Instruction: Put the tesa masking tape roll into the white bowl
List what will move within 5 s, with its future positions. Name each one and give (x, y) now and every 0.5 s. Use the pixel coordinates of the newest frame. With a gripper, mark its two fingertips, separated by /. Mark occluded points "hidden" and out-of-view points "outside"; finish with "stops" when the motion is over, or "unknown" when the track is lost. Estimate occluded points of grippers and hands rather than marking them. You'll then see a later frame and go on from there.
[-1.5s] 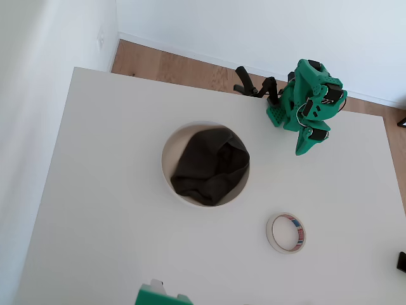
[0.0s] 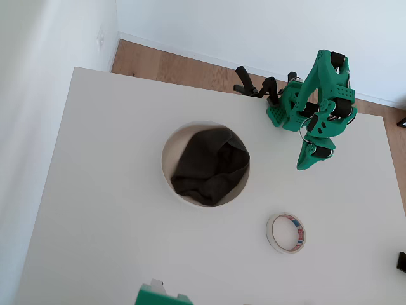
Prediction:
masking tape roll: (286, 233) (286, 233) (286, 233) (286, 233) (286, 233) (286, 233) (286, 233) (288, 232) (301, 231) (304, 237) (278, 207)
gripper: (297, 170)/(297, 170) (290, 196)/(290, 196) (282, 207)/(282, 211) (283, 211)/(283, 218) (284, 215)/(285, 225) (287, 213)/(287, 226) (288, 212)/(288, 224) (292, 211)/(292, 222) (297, 213)/(298, 216) (299, 222)/(299, 224) (278, 194)/(278, 196)

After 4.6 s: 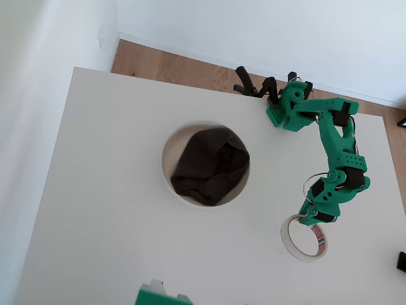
masking tape roll: (304, 238) (264, 196) (210, 163) (189, 166) (185, 172) stops
gripper: (299, 220)/(299, 223) (265, 184)/(265, 186) (213, 152)/(211, 152) (202, 159)/(197, 160) (200, 159)/(200, 159) (230, 172)/(230, 172) (332, 170)/(332, 170) (328, 149)/(328, 149) (309, 157)/(309, 157) (303, 156)/(303, 156) (299, 156)/(299, 156)

